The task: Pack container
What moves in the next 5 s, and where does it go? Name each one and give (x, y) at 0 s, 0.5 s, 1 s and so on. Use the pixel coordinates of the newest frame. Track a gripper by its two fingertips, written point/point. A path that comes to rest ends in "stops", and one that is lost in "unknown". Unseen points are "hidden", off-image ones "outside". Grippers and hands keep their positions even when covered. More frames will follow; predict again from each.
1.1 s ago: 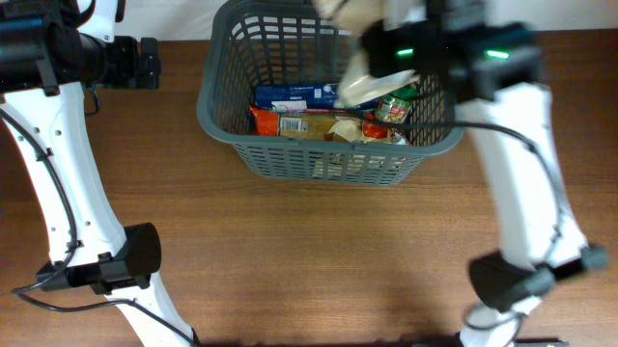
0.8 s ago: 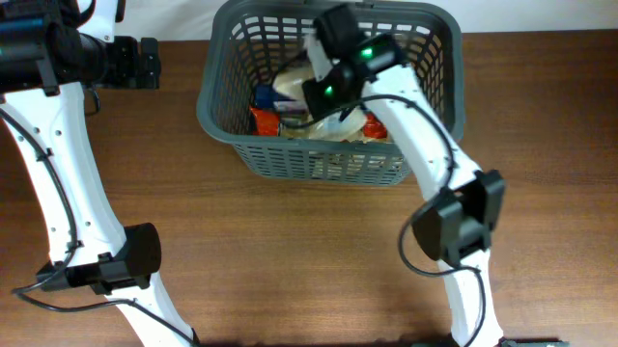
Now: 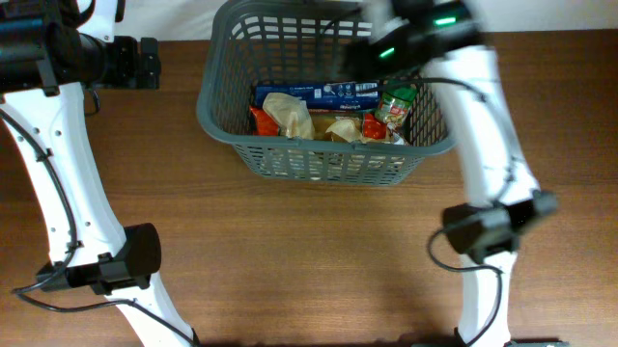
robot's left gripper: (95, 67)/(157, 68) (95, 67)/(157, 68) (95, 67)/(157, 68) (95, 67)/(157, 68) (95, 67)/(157, 68) (95, 67)/(157, 68) (95, 67)/(157, 68) (95, 67)/(157, 68) (95, 72)/(158, 73) (85, 146)/(159, 146) (167, 204)/(220, 212)
robot's right gripper: (357, 60)/(398, 53) (508, 16)/(577, 16) outside (593, 254)/outside (563, 216)/outside (453, 219)/(503, 222) (439, 224)/(485, 226) stops

